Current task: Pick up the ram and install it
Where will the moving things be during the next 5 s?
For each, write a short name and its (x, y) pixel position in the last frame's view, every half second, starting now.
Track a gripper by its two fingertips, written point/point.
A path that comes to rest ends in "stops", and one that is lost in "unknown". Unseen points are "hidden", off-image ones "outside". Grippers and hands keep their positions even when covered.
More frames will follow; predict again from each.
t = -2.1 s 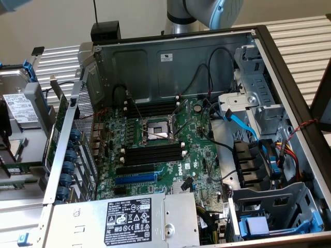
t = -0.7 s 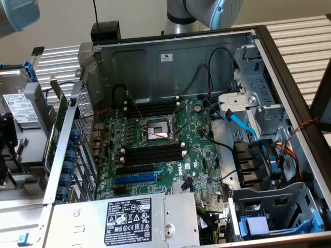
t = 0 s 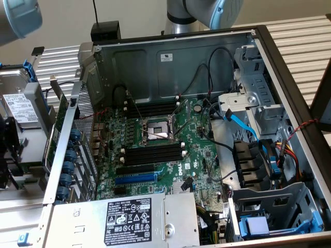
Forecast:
green RAM stick: (5, 185) (5, 185) (5, 185) (5, 185) (3, 179) (1, 173) (0, 165) (0, 156) (0, 147) (0, 137) (0, 125)
black robot gripper: (18, 190)/(22, 175) (19, 187)/(22, 179) (20, 185)/(21, 181) (19, 184)/(20, 181) (14, 178)/(15, 175) (10, 171)/(11, 168) (5, 163)/(6, 160) outside outside outside outside

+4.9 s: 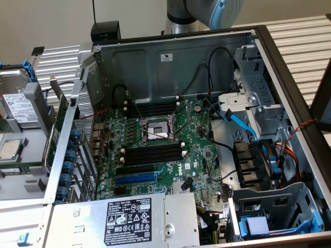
green RAM stick: (0, 128) (0, 115) (0, 105) (0, 95) (0, 88) (0, 81) (6, 77) (16, 75) (26, 73) (40, 72) (53, 70)
black robot gripper: outside outside outside outside outside (1, 78)/(2, 75) (9, 77)/(10, 74) (21, 75)/(23, 73) (34, 74)/(36, 71) (48, 72)/(49, 69) (61, 70)/(62, 67)

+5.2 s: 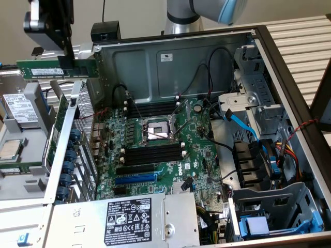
green RAM stick: (58, 69) (71, 67) (84, 66) (97, 64) (109, 63) (121, 61) (129, 59) (133, 57) (134, 56) stops
black robot gripper: (67, 69)/(68, 67) (81, 68)/(82, 65) (94, 66)/(95, 63) (107, 65)/(108, 62) (120, 63)/(121, 61) (132, 61)/(133, 59) (140, 60)/(140, 57) (143, 57)/(144, 55) (145, 57)/(145, 54) stops

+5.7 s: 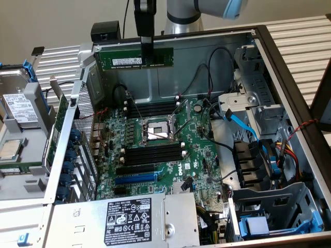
green RAM stick: (137, 58) (139, 58) (141, 57) (142, 58) (143, 61) (144, 65) (145, 70) (145, 76) (146, 80) (147, 85) (147, 90)
black robot gripper: (147, 58)/(148, 55) (149, 57)/(150, 54) (151, 55)/(151, 53) (152, 56)/(153, 54) (153, 60)/(154, 57) (154, 64)/(154, 62) (154, 69)/(155, 67) (155, 75)/(155, 72) (155, 79)/(156, 77) (156, 84)/(156, 81) (156, 89)/(157, 86)

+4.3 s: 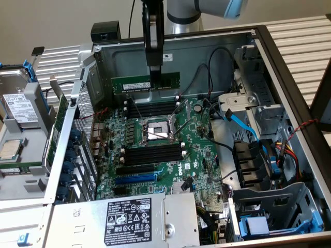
green RAM stick: (146, 83) (147, 88) (147, 93) (148, 97) (149, 102) (149, 106) (150, 111) (151, 114) (151, 118) (151, 121) (152, 123)
black robot gripper: (156, 82)/(156, 80) (156, 87)/(157, 84) (156, 92)/(157, 89) (157, 96)/(158, 94) (158, 101)/(158, 98) (159, 105)/(159, 103) (159, 110)/(160, 107) (159, 113)/(160, 111) (160, 117)/(160, 114) (160, 120)/(160, 117) (160, 123)/(160, 120)

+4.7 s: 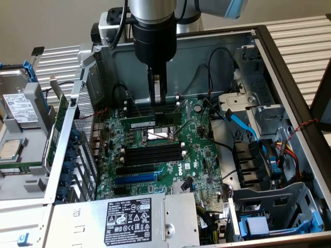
green RAM stick: (152, 122) (152, 124) (152, 126) (151, 128) (151, 129) (151, 131) (151, 132) (151, 135) (152, 137) (152, 140) (152, 141)
black robot gripper: (160, 121)/(160, 119) (160, 123)/(160, 121) (160, 125)/(160, 123) (159, 127)/(160, 124) (159, 128)/(160, 126) (159, 130)/(160, 128) (159, 132)/(160, 129) (159, 134)/(160, 132) (160, 137)/(160, 134) (160, 140)/(160, 137) (160, 141)/(160, 138)

